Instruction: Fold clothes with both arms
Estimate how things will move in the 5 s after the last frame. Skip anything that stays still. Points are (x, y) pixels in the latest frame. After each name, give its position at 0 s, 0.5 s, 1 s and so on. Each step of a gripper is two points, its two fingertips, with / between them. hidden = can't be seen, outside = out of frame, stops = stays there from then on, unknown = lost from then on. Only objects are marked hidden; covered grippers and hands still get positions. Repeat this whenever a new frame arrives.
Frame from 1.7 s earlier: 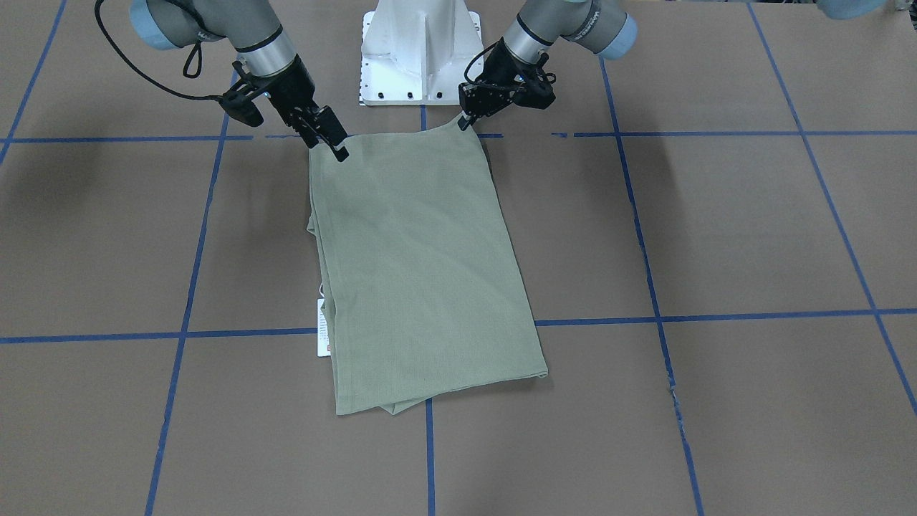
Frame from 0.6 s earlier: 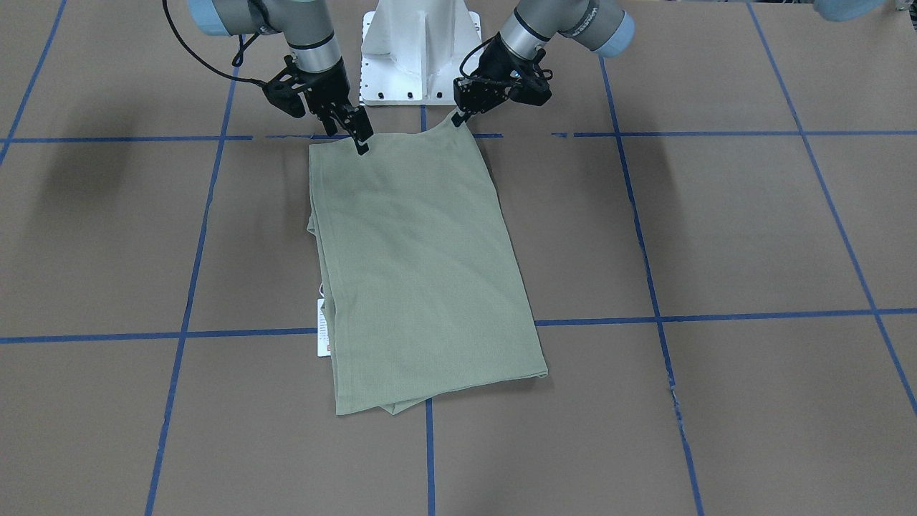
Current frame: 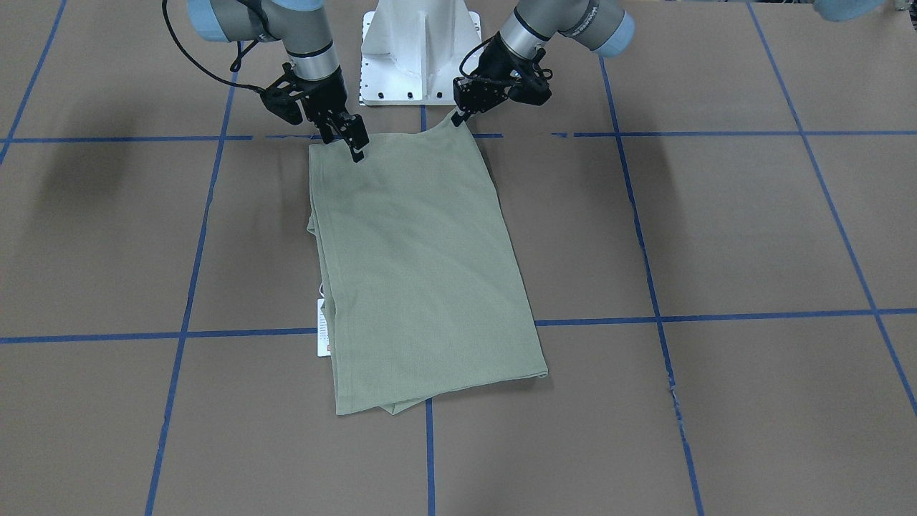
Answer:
sage green shirt: (420, 271) (419, 257) (419, 244) (418, 230) (421, 221) (424, 212) (424, 217) stops
robot's left gripper: (455, 126)/(454, 126) (455, 125)/(454, 125) (454, 123)/(453, 123) (452, 76)/(452, 75) (469, 30)/(468, 29) (486, 154)/(485, 153) (507, 214)/(506, 214) (508, 236)/(508, 236) (531, 241)/(502, 238) (577, 246)/(527, 234) (579, 245)/(529, 233)
robot's right gripper: (359, 162)/(331, 145) (361, 164)/(336, 149) (361, 159)/(358, 157) (360, 110)/(358, 108) (354, 67)/(351, 65) (373, 153)/(371, 152) (381, 210)/(378, 209) (383, 250)/(380, 248) (397, 256)/(368, 246) (428, 192)/(379, 189) (418, 212)/(370, 211)

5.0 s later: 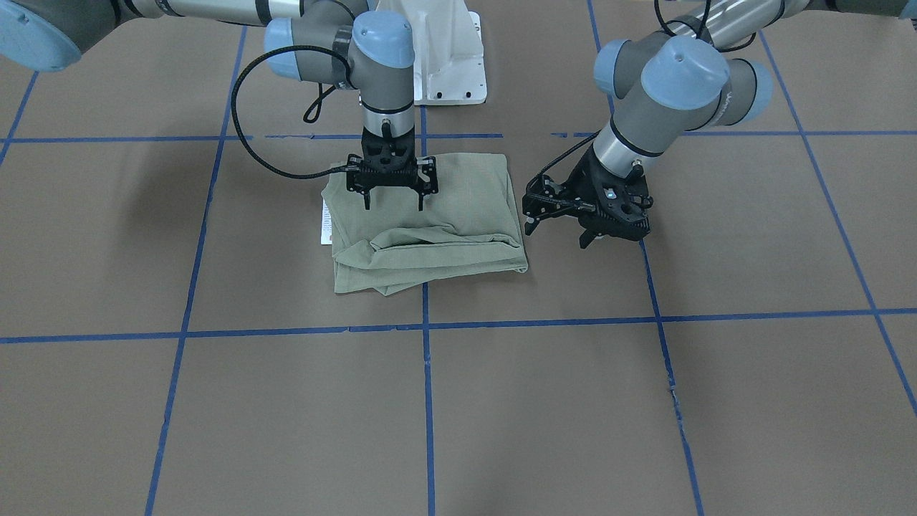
robot's left gripper: (579, 245)/(529, 233) (578, 243)/(528, 230) (578, 241)/(528, 227) (630, 258)/(577, 244) (806, 287)/(742, 266) outside/(907, 237) outside outside outside stops
robot's right gripper: (418, 211)/(370, 210) (370, 313)/(318, 304) (307, 380)/(245, 377) (236, 387)/(166, 396) outside outside outside outside stops

